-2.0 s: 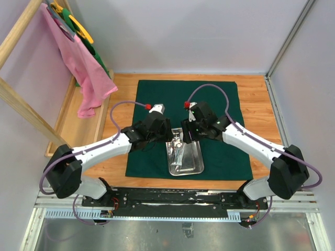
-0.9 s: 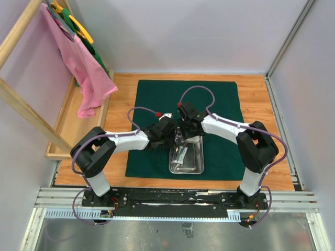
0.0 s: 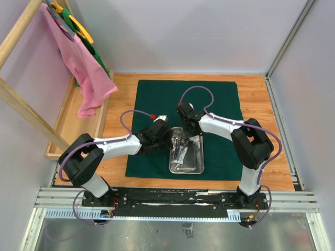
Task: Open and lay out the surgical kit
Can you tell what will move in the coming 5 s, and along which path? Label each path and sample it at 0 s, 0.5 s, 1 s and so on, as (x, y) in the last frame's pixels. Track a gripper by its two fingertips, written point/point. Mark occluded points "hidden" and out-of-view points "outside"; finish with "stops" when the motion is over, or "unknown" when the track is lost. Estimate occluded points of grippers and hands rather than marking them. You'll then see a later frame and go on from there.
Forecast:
white gauze wad: (194, 137) (195, 134) (217, 104) (225, 93) (228, 91) stops
left gripper: (172, 148)/(169, 148) (171, 148)/(169, 148) (169, 148)/(157, 149) (167, 150)/(154, 151) (166, 149)/(153, 151) (166, 148)/(153, 150) (166, 145)/(152, 147) (163, 146)/(149, 149) (161, 149)/(147, 151) stops
right gripper: (190, 137)/(194, 135) (192, 134)/(196, 133) (214, 103)/(218, 103) (222, 91)/(227, 91) (224, 86)/(230, 86) (222, 76)/(232, 78) (209, 100)/(222, 100) (197, 147)/(209, 146) (191, 153)/(201, 152) (186, 154)/(194, 154) (187, 152)/(192, 152)

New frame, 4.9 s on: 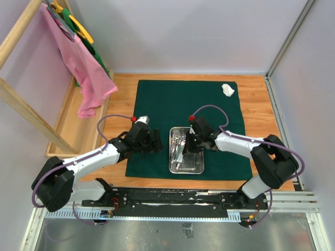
white and green packet: (179, 154) (189, 155) (192, 155) (192, 155) (191, 156) (191, 156) (190, 156) (191, 156) (215, 118) (225, 110) (229, 108)
right gripper: (186, 152)/(192, 152) (193, 147)/(197, 147) (199, 145)/(205, 145) (199, 152)/(208, 151) (193, 154)/(202, 152) (190, 152)/(200, 150) (189, 154)/(195, 153) (191, 154)/(195, 153) (216, 117)/(219, 116) (225, 108)/(229, 108) (228, 103)/(236, 103)

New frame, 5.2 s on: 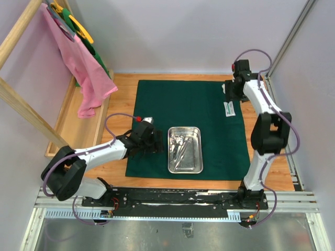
long steel tweezers: (182, 154) (182, 154) (182, 154) (182, 154) (183, 154) (186, 152) (188, 151) (189, 152) (190, 151) (195, 139) (202, 114)
short steel tweezers: (180, 161) (180, 161) (180, 161) (180, 161) (182, 162) (187, 164) (191, 164) stops
right gripper: (227, 101)/(239, 100) (200, 128)/(213, 127) (185, 149)/(197, 148) (183, 148)/(193, 147) (183, 148)/(191, 147) (183, 146)/(189, 146) (182, 142)/(190, 141) (183, 149)/(192, 147) (187, 149)/(191, 147) (193, 137)/(196, 137) (201, 111)/(204, 111)

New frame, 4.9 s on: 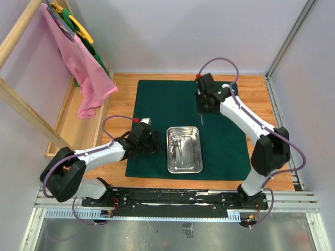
long steel tweezers: (201, 116) (210, 102) (207, 101) hidden hidden (207, 101) stops
short steel tweezers: (189, 162) (189, 162) (189, 162) (189, 162) (189, 162) (189, 162) (189, 161) (188, 159) (190, 154) (198, 126) (202, 107)
left gripper: (161, 152)/(146, 154) (161, 152)/(146, 154) (161, 152)/(146, 154) (161, 151)/(146, 153) (160, 151)/(146, 153) (160, 152)/(146, 154) (160, 152)/(146, 154) (160, 151)/(145, 153) (159, 149)/(145, 152) (155, 143)/(139, 145) (141, 130)/(122, 135)
right gripper: (199, 113)/(203, 112) (208, 101)/(212, 101) (206, 100)/(212, 100) (200, 108)/(209, 107) (189, 132)/(199, 130) (182, 157)/(192, 154) (185, 163)/(192, 161) (185, 158)/(190, 156) (187, 152)/(190, 151) (196, 124)/(200, 123) (201, 104)/(205, 104)

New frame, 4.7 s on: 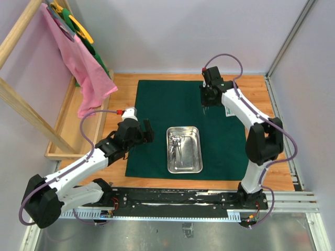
short steel tweezers: (204, 108) (201, 105) (199, 103) stops
steel scalpel handle: (197, 157) (197, 157) (197, 157) (197, 157) (197, 157) (197, 157) (197, 160) (197, 161) (192, 147) (207, 117) (212, 106)
left gripper: (152, 139)/(136, 141) (131, 122)/(109, 129) (119, 112)/(93, 120) (123, 113)/(97, 117) (121, 115)/(94, 121) (117, 115)/(89, 123) (118, 120)/(90, 127) stops
right gripper: (203, 106)/(206, 106) (200, 103)/(204, 103) (199, 104)/(204, 103) (200, 108)/(209, 107) (191, 150)/(200, 147) (190, 156)/(199, 154) (192, 160)/(200, 157) (194, 160)/(199, 158) (190, 145)/(194, 144) (205, 115)/(208, 114) (210, 104)/(213, 104)

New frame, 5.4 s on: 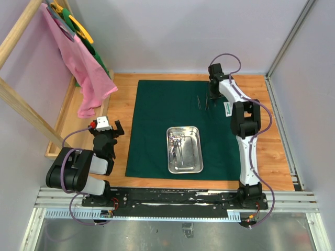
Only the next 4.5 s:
right gripper: (213, 99)/(216, 98) (209, 103)/(215, 102) (204, 109)/(212, 108) (190, 131)/(198, 129) (177, 151)/(185, 149) (176, 152)/(182, 149) (177, 150)/(181, 148) (179, 150)/(184, 149) (181, 150)/(186, 149) (184, 150)/(189, 148)

